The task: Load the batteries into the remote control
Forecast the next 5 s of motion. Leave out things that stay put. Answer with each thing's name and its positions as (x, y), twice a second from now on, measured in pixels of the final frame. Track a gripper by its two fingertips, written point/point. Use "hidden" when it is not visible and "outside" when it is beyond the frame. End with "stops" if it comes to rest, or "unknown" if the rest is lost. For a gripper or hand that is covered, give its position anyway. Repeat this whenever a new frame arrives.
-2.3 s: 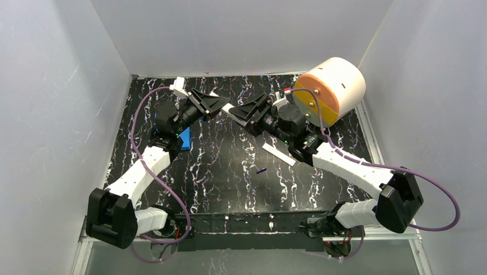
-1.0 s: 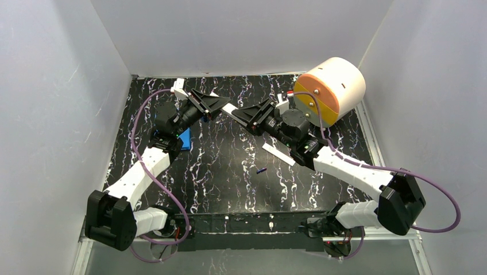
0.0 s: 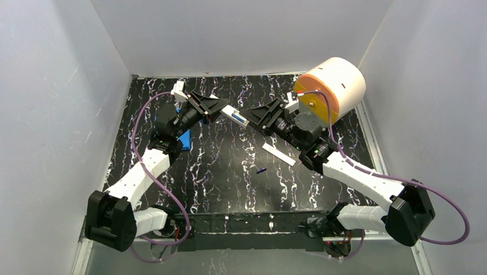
white remote control: (229, 110) (229, 111) (229, 111) (223, 120) (213, 135) stops
robot's left gripper: (228, 103)/(229, 101) (228, 103)/(229, 101) (228, 103)/(229, 100) (220, 107)/(222, 106) (211, 125)/(214, 125) (219, 127)/(222, 129) (220, 128)/(222, 130) (218, 124)/(221, 126) stops
robot's right gripper: (241, 111)/(245, 118) (239, 116)/(242, 120) (237, 116)/(241, 121) (260, 121)/(270, 129) (265, 152)/(279, 157) (260, 165)/(273, 169) (256, 164)/(265, 158) (263, 173)/(266, 163) (262, 172)/(264, 163) (259, 175)/(261, 165) (261, 170)/(262, 167)

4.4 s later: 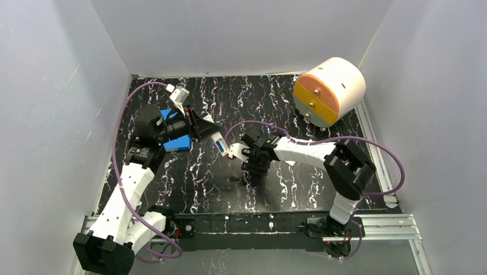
white remote control: (217, 136) (217, 136) (217, 136) (217, 136) (217, 135) (218, 134) (219, 133) (220, 136) (218, 134) (213, 130) (205, 122)
small blue battery: hidden hidden hidden hidden (253, 152) (256, 142) hidden hidden hidden hidden (273, 177)
robot's left gripper: (218, 123)/(221, 126) (218, 123)/(221, 126) (218, 123)/(221, 126) (218, 124)/(221, 126) (218, 123)/(221, 126) (220, 122)/(222, 124) (221, 120)/(223, 123) (222, 123)/(224, 125) (222, 124)/(224, 126) (222, 123)/(224, 125) (203, 111)/(207, 111)
robot's right gripper: (259, 173)/(261, 164) (261, 172)/(262, 166) (260, 167)/(261, 166) (257, 165)/(257, 165) (254, 157)/(254, 157) (257, 143)/(257, 143) (262, 133)/(263, 133) (272, 164)/(272, 164) (275, 177)/(275, 178) (269, 161)/(277, 164) (277, 170)/(281, 164)

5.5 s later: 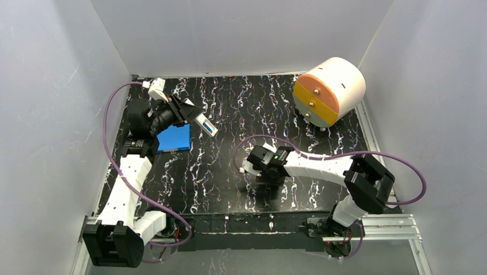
white remote control: (201, 118) (201, 118) (201, 118) (201, 119) (201, 119) (202, 120) (231, 129) (243, 130) stops
robot's left gripper: (198, 108)/(201, 108) (198, 109)/(201, 108) (198, 109)/(201, 109) (198, 109)/(201, 109) (198, 109)/(201, 109) (200, 110)/(203, 110) (232, 122)/(234, 120) (246, 124)/(246, 122) (248, 126)/(249, 124) stops
robot's right gripper: (279, 181)/(280, 171) (273, 180)/(274, 170) (267, 178)/(268, 168) (267, 177)/(268, 168) (270, 176)/(271, 170) (270, 173)/(270, 172) (271, 140)/(272, 140) (258, 139)/(259, 138) (257, 141)/(257, 140) stops

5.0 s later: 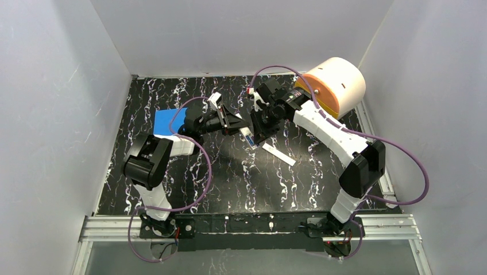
white remote control: (245, 131) (246, 131) (245, 124) (242, 108) (242, 105) (243, 104) (243, 104) (243, 104) (243, 103) (244, 105) (245, 112)
small blue battery: (253, 140) (253, 140) (253, 129) (251, 110) (251, 106) (252, 106) (252, 106) (252, 106) (252, 106) (252, 109) (254, 118)
robot's left gripper: (249, 126)/(250, 124) (249, 125)/(250, 124) (249, 121)/(249, 118) (246, 104)/(245, 99) (245, 98)/(244, 94) (246, 98)/(244, 94) (247, 100)/(245, 95) (247, 99)/(246, 95) (248, 99)/(246, 95) (248, 100)/(247, 97) (247, 102)/(247, 99)
robot's right gripper: (255, 142)/(257, 142) (250, 140)/(254, 139) (256, 124)/(268, 125) (258, 114)/(270, 120) (257, 101)/(265, 111) (254, 99)/(259, 109) (255, 102)/(257, 111) (255, 102)/(257, 111) (254, 103)/(256, 111) (254, 108)/(256, 113) (255, 107)/(262, 119)

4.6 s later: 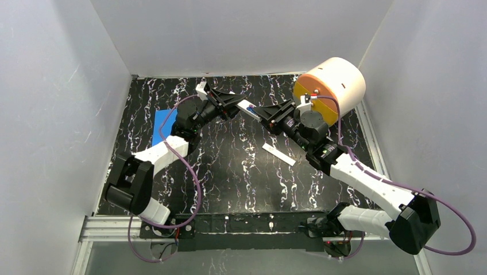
white remote control: (244, 106) (246, 114) (245, 127) (239, 135) (238, 136) (236, 138) (239, 154) (243, 169) (245, 175) stops
small blue battery: (253, 109) (255, 121) (252, 136) (246, 144) (247, 146) hidden hidden hidden (256, 176) stops
robot's left gripper: (248, 100)/(247, 97) (248, 105)/(248, 103) (246, 123)/(247, 122) (241, 133)/(244, 131) (239, 131)/(242, 129) (228, 133)/(237, 128) (173, 152)/(193, 141) (165, 151)/(187, 141) (168, 149)/(190, 140) (168, 148)/(190, 139) (174, 141)/(197, 135)
robot's right gripper: (254, 108)/(256, 113) (262, 105)/(269, 115) (256, 125)/(273, 123) (238, 153)/(252, 140) (236, 148)/(245, 139) (236, 148)/(240, 143) (242, 161)/(245, 155) (248, 176)/(249, 170) (250, 181)/(251, 174) (251, 185)/(253, 174) (242, 166)/(253, 149)

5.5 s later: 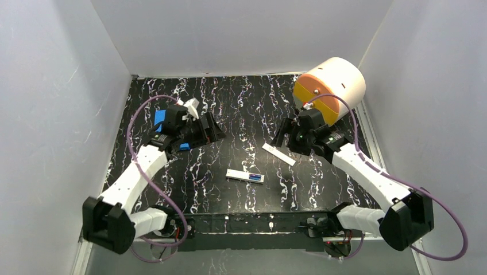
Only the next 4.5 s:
white battery cover strip: (279, 154) (279, 154) (279, 154) (278, 154) (277, 155) (276, 155) (273, 157) (269, 160) (268, 160) (267, 155)
robot's left gripper: (207, 140)/(226, 137) (242, 136)/(254, 133) (254, 143)/(265, 141) (256, 143)/(266, 141) (262, 144)/(271, 142) (261, 147)/(268, 145) (259, 150)/(265, 147) (260, 161)/(265, 159) (260, 160)/(261, 160) (259, 154)/(259, 153)
robot's right gripper: (273, 143)/(291, 149) (289, 156)/(303, 167) (290, 158)/(303, 168) (286, 156)/(299, 165) (283, 152)/(294, 161) (282, 152)/(294, 161) (282, 154)/(293, 161) (274, 159)/(284, 163) (274, 161)/(285, 165) (275, 156)/(288, 164)

